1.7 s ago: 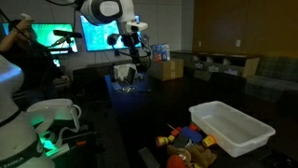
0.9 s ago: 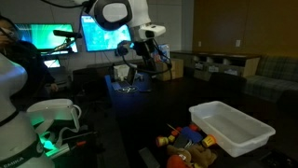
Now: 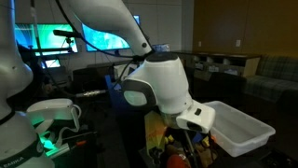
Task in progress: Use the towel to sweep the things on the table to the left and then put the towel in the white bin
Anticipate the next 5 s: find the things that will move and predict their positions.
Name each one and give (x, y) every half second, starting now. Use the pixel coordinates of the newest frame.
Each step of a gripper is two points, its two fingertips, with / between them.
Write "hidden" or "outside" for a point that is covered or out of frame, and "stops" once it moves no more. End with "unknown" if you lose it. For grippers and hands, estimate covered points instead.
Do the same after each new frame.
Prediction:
white towel: hidden hidden hidden hidden hidden hidden hidden hidden hidden (154, 156) (145, 131)
brown plush toy: (193, 155) hidden hidden hidden hidden hidden hidden (193, 155) (193, 153) (190, 146) (179, 133)
red and green plush toy: (177, 164) hidden hidden hidden hidden hidden hidden hidden hidden (177, 148) (163, 123)
blue toy: (191, 134) hidden hidden hidden hidden hidden hidden (191, 134) (190, 132) (187, 125) (186, 116)
gripper: outside/(186, 146) outside outside outside outside outside outside outside outside (147, 158)/(147, 158) (142, 131)/(142, 131)

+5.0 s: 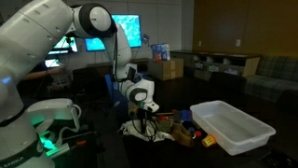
white towel: (145, 131) (145, 121) (144, 112) (151, 115) (171, 135) (193, 152) (203, 156) (208, 153) (202, 142) (192, 130) (180, 118)
brown plush toy: (179, 133) (179, 133) (178, 133) (178, 133) (178, 133) hidden (178, 133) (178, 133) (174, 127) (167, 120) (157, 113)
red and green plush toy: (163, 123) (162, 120) (161, 116) (163, 118) hidden (157, 123) (157, 123) (157, 123) (155, 122) (151, 120) (145, 117)
blue toy: (186, 116) (186, 116) (186, 116) (186, 116) (186, 116) hidden hidden hidden hidden hidden (183, 108)
gripper: (142, 131)/(142, 131) (140, 117)/(140, 117) (145, 107)/(145, 107) (153, 110)/(153, 110) (168, 129)/(168, 129) (195, 150)/(195, 150) (203, 157)/(203, 157) (204, 150)/(204, 150) (199, 139)/(199, 139) (186, 127)/(186, 127) (173, 116)/(173, 116)

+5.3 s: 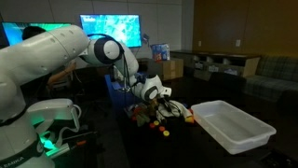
white towel: (173, 111) (170, 105) (172, 103) (178, 121) (177, 149) (163, 147) (149, 126) (144, 113) (147, 111) (157, 117) (171, 127)
red and green plush toy: (142, 116) (143, 116) (143, 116) (143, 116) (143, 116) hidden hidden hidden hidden hidden (138, 107)
gripper: (167, 109)/(167, 109) (166, 101)/(166, 101) (169, 98)/(169, 98) (178, 117)/(178, 117) (176, 148)/(176, 148) (154, 143)/(154, 143) (142, 126)/(142, 126) (139, 111)/(139, 111) (143, 107)/(143, 107) (155, 111)/(155, 111) (167, 126)/(167, 125)

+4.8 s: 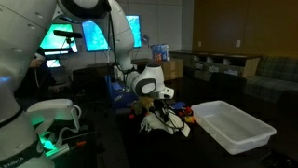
white towel: (165, 123) (181, 133) (184, 132) (181, 122) (178, 115) (172, 108) (173, 98) (189, 87) (216, 93) (233, 111) (232, 119)
yellow tub with orange lid: (189, 119) (189, 119) (189, 119) hidden (191, 109) (188, 108) stops
blue toy: (178, 105) hidden (178, 105) (179, 105) (180, 103) (181, 101) stops
gripper: (162, 119)/(162, 119) (178, 133)/(178, 133) (178, 132)/(178, 132) (177, 122)/(177, 122) (176, 115)/(176, 115) (168, 107)/(168, 107) (169, 96)/(169, 96) (185, 81)/(185, 81) (216, 84)/(216, 84) (234, 96)/(228, 94) (227, 89)/(215, 85)

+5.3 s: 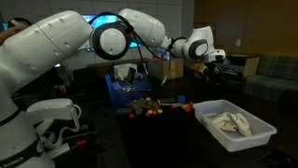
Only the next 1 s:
gripper: (217, 87)/(206, 82) (206, 89)/(196, 84) (199, 92)/(190, 85)

